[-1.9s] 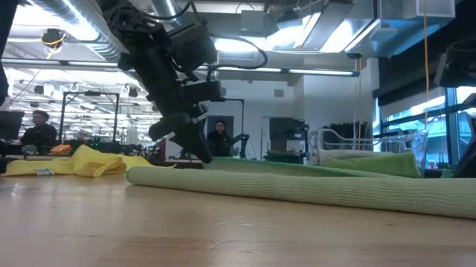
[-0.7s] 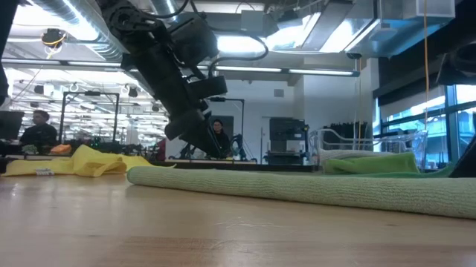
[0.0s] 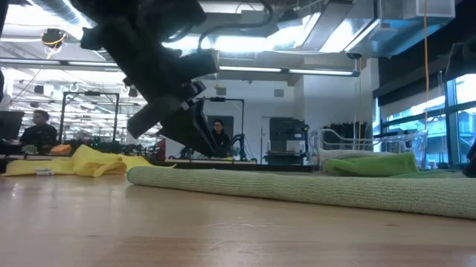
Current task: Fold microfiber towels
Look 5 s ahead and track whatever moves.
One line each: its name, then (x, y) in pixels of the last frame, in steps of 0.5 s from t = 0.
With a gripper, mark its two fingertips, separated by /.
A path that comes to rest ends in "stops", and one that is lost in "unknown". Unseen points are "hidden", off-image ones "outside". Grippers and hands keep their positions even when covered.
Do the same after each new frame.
light green microfiber towel: (331, 187) (331, 187) (331, 187) (332, 188) (334, 190) (335, 192) (336, 196) stops
robot's left gripper: (214, 149)/(211, 155) (210, 145)/(205, 150) (195, 128)/(190, 134) (194, 129)/(186, 136) (234, 116)/(230, 120) (227, 99)/(212, 93) (301, 1)/outside outside (401, 216)/(408, 222) (396, 219)/(401, 226) (392, 223)/(397, 230)
robot's right gripper: outside outside/(463, 120) outside outside outside outside outside outside outside outside outside

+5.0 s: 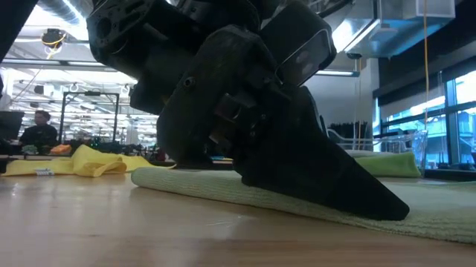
light green microfiber towel: (336, 197) (336, 197) (336, 197) (337, 198) (337, 199) (336, 199) (334, 201) (335, 200) (345, 188) (308, 172) (259, 165)
robot's left gripper: (392, 223)/(397, 230) (391, 225)/(396, 231) (392, 224)/(397, 231) (393, 224)/(397, 231) (393, 225)/(397, 232) (399, 223)/(400, 234) (352, 101)/(344, 98) (303, 146)/(284, 152) (196, 104)/(181, 108) (129, 61)/(114, 64) (92, 44)/(74, 45)
robot's right gripper: outside outside outside outside outside outside outside outside (402, 84)/(398, 83) (255, 108)/(254, 107) (202, 105)/(201, 104)

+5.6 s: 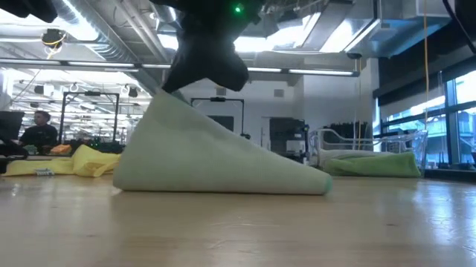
light green microfiber towel: (201, 157) (200, 155) (215, 162) (219, 173) stops
robot's left gripper: (51, 18)/(27, 12) (54, 16)/(32, 12) (59, 15)/(39, 11) (70, 61)/(58, 64) (96, 89)/(57, 77) (174, 68)/(163, 63) (187, 111)/(185, 109) (192, 136)/(189, 132) (195, 140)/(193, 137) stops
robot's right gripper: (170, 90)/(170, 90) (186, 96)/(186, 95) (207, 114)/(207, 114) (230, 103)/(232, 95) (281, 134)/(277, 137) (317, 130)/(314, 131) (274, 140)/(278, 145) (276, 161)/(279, 166) (275, 168)/(276, 174) (274, 169)/(277, 177) (262, 177)/(264, 186)

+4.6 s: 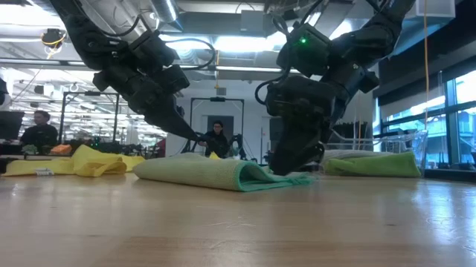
robot's left gripper: (197, 140)/(194, 138) (196, 140)/(194, 139) (194, 143)/(191, 141) (194, 143)/(191, 141) (195, 153)/(192, 152) (202, 162)/(200, 162) (202, 162)/(200, 162) (201, 163)/(199, 164) (198, 164)/(197, 167) (193, 154)/(192, 155) (209, 136)/(203, 139)
robot's right gripper: (273, 168)/(276, 176) (263, 175)/(265, 185) (256, 165)/(257, 176) (253, 165)/(255, 176) (256, 165)/(256, 170) (253, 163)/(253, 164) (249, 160)/(249, 160) (259, 166)/(259, 166) (267, 166)/(266, 166) (273, 170)/(273, 170) (270, 164)/(270, 164)

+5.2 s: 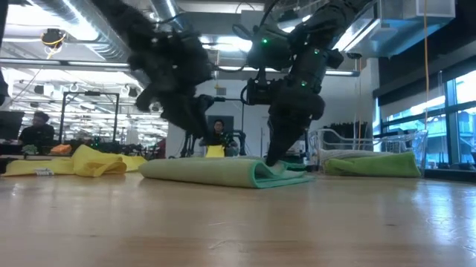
robot's left gripper: (208, 138)/(201, 139) (211, 139)/(209, 138) (213, 155)/(208, 153) (203, 165)/(196, 162) (199, 163)/(193, 161) (191, 160)/(190, 160) (182, 160)/(182, 160) (174, 159)/(174, 159) stops
robot's right gripper: (269, 164)/(269, 164) (273, 169)/(273, 169) (277, 178)/(276, 178) (271, 175)/(270, 175) (271, 175)/(270, 175) (272, 175)/(271, 175) (269, 162)/(269, 162) (261, 147)/(261, 147) (258, 158)/(256, 158) stops

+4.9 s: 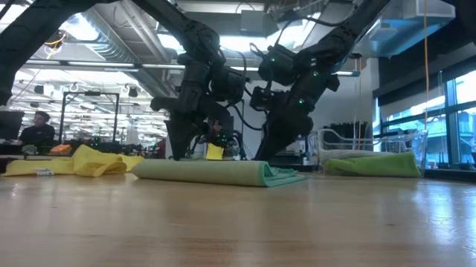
light green microfiber towel: (218, 172) (218, 172) (219, 171) (220, 169) (227, 171) (236, 173) stops
robot's left gripper: (175, 159)/(175, 159) (175, 159)/(175, 159) (174, 159)/(174, 159) (172, 159)/(172, 159) (182, 154)/(182, 154) (208, 143)/(208, 143) (237, 139)/(234, 138) (233, 163)/(224, 162) (224, 163)/(215, 162) (229, 161)/(220, 158) (223, 163)/(214, 160)
robot's right gripper: (258, 161)/(256, 160) (254, 164)/(254, 168) (254, 170)/(254, 170) (253, 154)/(253, 154) (279, 156)/(279, 156) (298, 166)/(297, 166) stops

